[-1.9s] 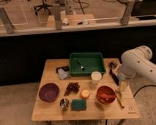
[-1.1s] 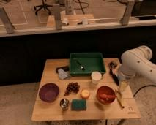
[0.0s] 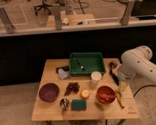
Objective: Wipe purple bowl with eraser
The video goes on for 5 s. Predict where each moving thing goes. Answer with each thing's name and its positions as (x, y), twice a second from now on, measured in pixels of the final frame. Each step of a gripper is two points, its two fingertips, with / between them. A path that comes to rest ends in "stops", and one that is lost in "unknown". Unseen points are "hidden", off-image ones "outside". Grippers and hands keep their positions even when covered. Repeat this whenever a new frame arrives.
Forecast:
robot's right gripper: (121, 91)/(116, 73) (118, 87)/(113, 70) (100, 71)/(96, 55) (96, 67)/(90, 52) (96, 67)/(90, 52) (86, 64)/(80, 50) (71, 62)/(64, 49) (63, 63)/(55, 51) (64, 67)/(56, 56) (64, 68)/(56, 57) (65, 69)/(58, 59)

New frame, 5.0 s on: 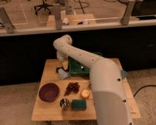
robot's right gripper: (65, 69)/(58, 59) (65, 71)/(58, 61) (66, 72)/(59, 62) (67, 72)/(60, 62) (66, 72)/(59, 63) (66, 73)/(59, 63) (66, 73)/(60, 64) (67, 74)/(60, 65) (67, 73)/(60, 64) (68, 72)/(61, 64) (66, 70)/(63, 67)

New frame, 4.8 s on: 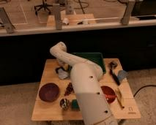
black eraser: (61, 69) (59, 68) (56, 66) (54, 65) (51, 69) (50, 73) (47, 86) (46, 94) stops
robot's right gripper: (66, 71)/(62, 66) (65, 70)/(63, 68) (64, 66)/(62, 63) (60, 63)/(58, 60) (57, 66)/(54, 64) (56, 69)/(53, 66) (52, 81)/(49, 78) (51, 89)/(47, 87) (51, 90)/(47, 88) stops

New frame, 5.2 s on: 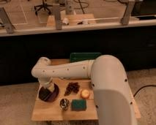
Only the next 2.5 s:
black eraser: (45, 94) (43, 94) (46, 94) (48, 94) (48, 97) (43, 99)
robot's right gripper: (49, 90)/(46, 88) (48, 90)/(44, 88) (49, 89)/(45, 87) (53, 89)/(50, 87) (52, 93)/(49, 90) (48, 95)/(44, 93)

